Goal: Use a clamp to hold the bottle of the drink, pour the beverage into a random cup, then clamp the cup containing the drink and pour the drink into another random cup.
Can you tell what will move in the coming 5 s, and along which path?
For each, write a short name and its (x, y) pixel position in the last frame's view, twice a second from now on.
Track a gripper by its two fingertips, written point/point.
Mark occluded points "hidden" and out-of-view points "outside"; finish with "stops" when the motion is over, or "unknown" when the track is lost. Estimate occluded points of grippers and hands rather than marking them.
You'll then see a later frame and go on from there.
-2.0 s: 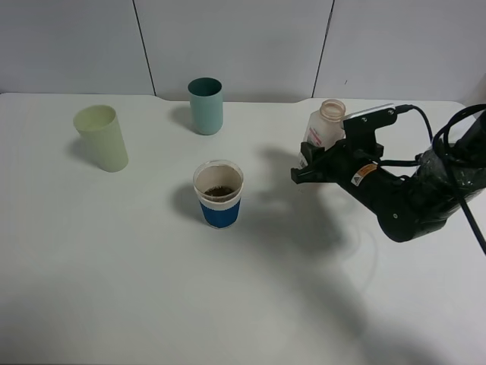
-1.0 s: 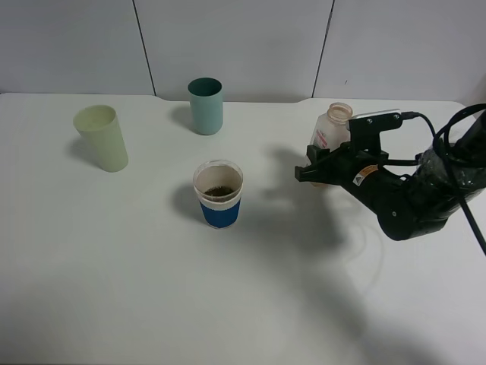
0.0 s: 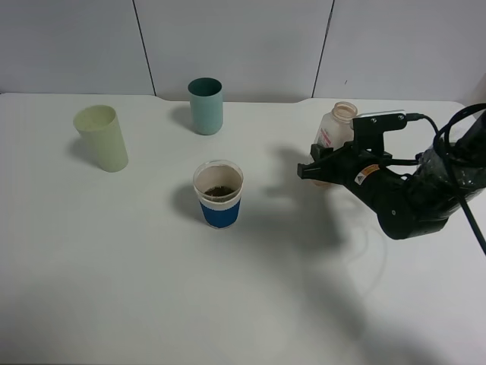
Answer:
right gripper: (312, 148)/(343, 141) (310, 149)/(351, 140) (309, 143)/(352, 135) (308, 137)/(352, 130) (313, 125)/(358, 120) (326, 91)/(374, 87) (343, 68)/(397, 65) (369, 65)/(429, 62) (402, 90)/(467, 85) outside outside

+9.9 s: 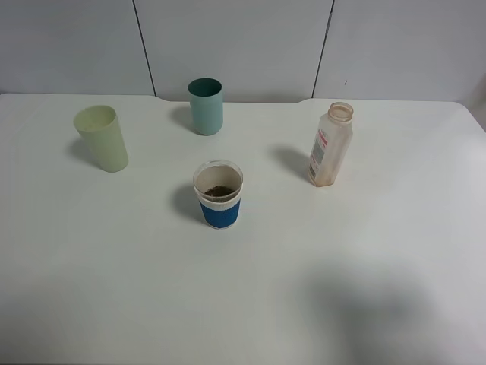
left gripper: outside outside outside (65, 151)/(20, 128) (109, 171)/(56, 145) (116, 176)/(62, 150) (140, 193)/(91, 166) (164, 211)/(121, 183) (176, 231)/(138, 201) (189, 239)/(153, 207) (208, 228)/(174, 196)

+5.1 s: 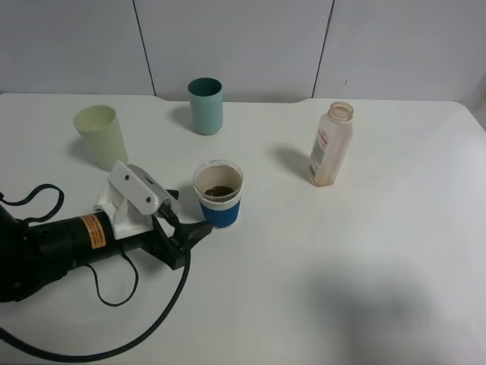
blue and white cup: (219, 195) (219, 195) (219, 195) (221, 193) (222, 193) (225, 191) (227, 190) (228, 183) (214, 175) (172, 163) (122, 150)
left gripper: (211, 226)/(178, 195) (220, 223)/(188, 190) (232, 220)/(200, 187) (240, 218)/(209, 185) (246, 217)/(215, 184) (254, 212)/(222, 180) (254, 209)/(226, 180) (254, 202)/(227, 174) (242, 193)/(212, 167) (202, 179)/(168, 156) (155, 164)/(118, 144)

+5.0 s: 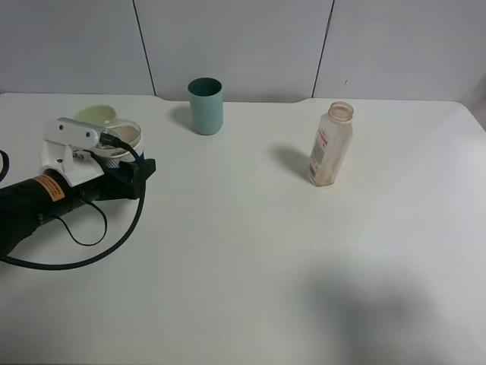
blue and white cup: (122, 150) (105, 148) (78, 144) (44, 133) (9, 122) (11, 105) (14, 88) (14, 83) (14, 82) (31, 86) (30, 87)
left gripper: (155, 164)/(118, 144) (139, 162)/(102, 142) (113, 157)/(76, 138) (81, 144)/(43, 127) (49, 132)/(10, 116) (50, 117)/(11, 102) (51, 102)/(12, 88) (50, 99)/(12, 85) (48, 100)/(11, 85) (64, 105)/(29, 89) (63, 107)/(28, 90)

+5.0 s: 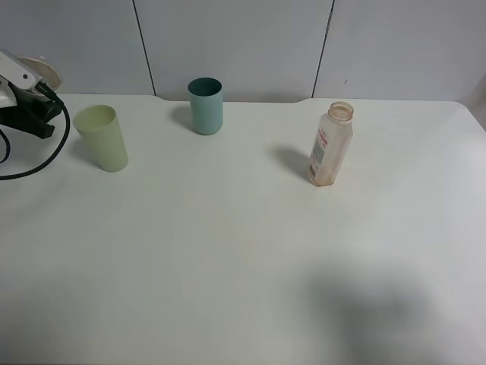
blue and white cup: (29, 87) (42, 88) (41, 89) (42, 88) (46, 89) stops
left gripper: (62, 106)/(27, 90) (72, 108)/(39, 89) (71, 110)/(39, 90) (69, 110)/(39, 89) (69, 111)/(42, 90) (70, 113)/(44, 90) (68, 110)/(42, 86) (67, 111)/(42, 86) (66, 112)/(42, 87) (64, 114)/(42, 87) (63, 115)/(41, 87)

